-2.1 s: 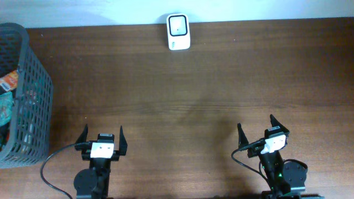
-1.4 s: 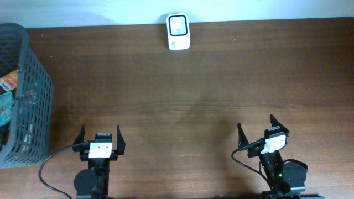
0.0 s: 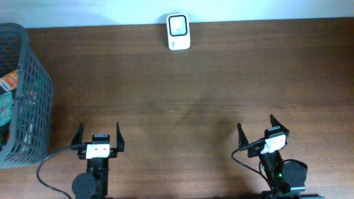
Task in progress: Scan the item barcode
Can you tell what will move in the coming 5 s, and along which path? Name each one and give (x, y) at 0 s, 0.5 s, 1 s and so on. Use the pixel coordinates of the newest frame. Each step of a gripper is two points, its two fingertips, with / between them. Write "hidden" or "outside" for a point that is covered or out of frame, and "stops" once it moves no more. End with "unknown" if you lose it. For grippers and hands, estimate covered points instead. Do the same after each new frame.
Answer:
green 3M gloves pack: (8, 128) (8, 128) (8, 128) (8, 128) hidden hidden hidden hidden (7, 94) (5, 90) (74, 64)
white tube with gold cap: (27, 134) (27, 134) (27, 134) (27, 134) hidden hidden hidden hidden (29, 121) (27, 126) hidden
robot's left gripper: (83, 124)/(115, 123) (79, 102)/(115, 106) (108, 61)/(137, 74) (99, 47)/(130, 56) (59, 15)/(94, 14) outside (6, 102)/(32, 90) (23, 112)/(45, 102) (28, 99)/(28, 99) outside (86, 29)/(86, 29)

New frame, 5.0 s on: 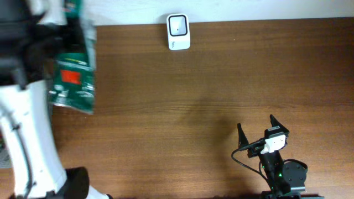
green 3M gloves pack: (74, 64) (172, 98) (186, 111) stops
white tube with gold cap: hidden (26, 127) (26, 127) (26, 127) (26, 127) (26, 128) (26, 131) (25, 128) (29, 116) (36, 105) (34, 102)
robot's left gripper: (86, 29)/(86, 29) (188, 87)/(189, 87) (181, 63)/(203, 69) (62, 34)/(91, 30) outside (14, 127)/(32, 117) (21, 127)/(36, 119) (26, 123)/(26, 123) (15, 98)/(15, 98) (24, 109)/(36, 103) (40, 102)/(40, 102)

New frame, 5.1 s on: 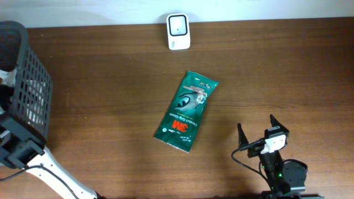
green 3M gloves pack: (186, 111) (186, 111) (186, 111) (192, 112) (197, 114) (201, 115) stops
white tube with gold cap: (33, 102) (7, 65) (119, 65) (147, 85) (175, 105) (177, 110) stops
robot's left gripper: (37, 101)/(38, 101) outside (122, 59)/(123, 59) (145, 89)/(145, 89) (175, 101)/(176, 101) (165, 104)/(177, 99) (21, 22)/(57, 14) outside outside outside outside

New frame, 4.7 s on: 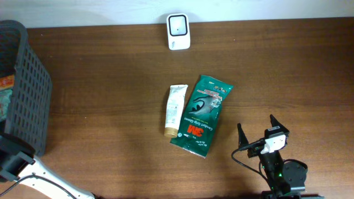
small jar with green lid: hidden hidden hidden hidden hidden hidden (98, 44) (139, 85) (150, 95) stops
light teal wipes packet: (4, 104) (4, 103) (5, 103) (9, 102) (11, 102) (7, 98) (6, 97) (6, 97) (6, 97) hidden (6, 97)
robot's left gripper: outside outside outside/(13, 108) (11, 108)/(28, 97) (17, 116)/(34, 103) outside (44, 30)/(65, 24) (142, 87)/(158, 88) (139, 88)/(163, 90) (81, 26)/(114, 25) outside

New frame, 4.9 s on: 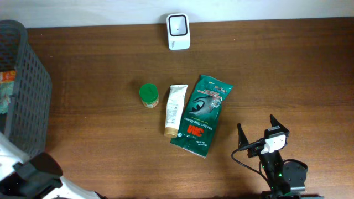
light teal wipes packet: (6, 97) (6, 97) hidden (2, 23) (76, 72) (135, 115) (140, 120) stops
robot's left gripper: outside outside outside/(9, 99) outside (101, 82)/(103, 82) (133, 113)/(134, 112) (118, 105)/(144, 98) outside/(1, 24) outside/(5, 72) (1, 84)/(12, 75) outside/(6, 77)

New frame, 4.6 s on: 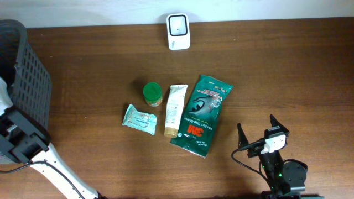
small orange packet: hidden hidden hidden (19, 75) (19, 75) (20, 71) (26, 53) (31, 35) (106, 54) (226, 97) (244, 122)
robot's left gripper: (4, 85)/(12, 78) (0, 88)/(6, 78) (2, 66)/(2, 66) outside (5, 78)/(14, 65) (3, 83)/(13, 70) (18, 80)/(18, 80) outside (154, 53)/(154, 53) (229, 87)/(229, 87) (242, 97)/(253, 109)

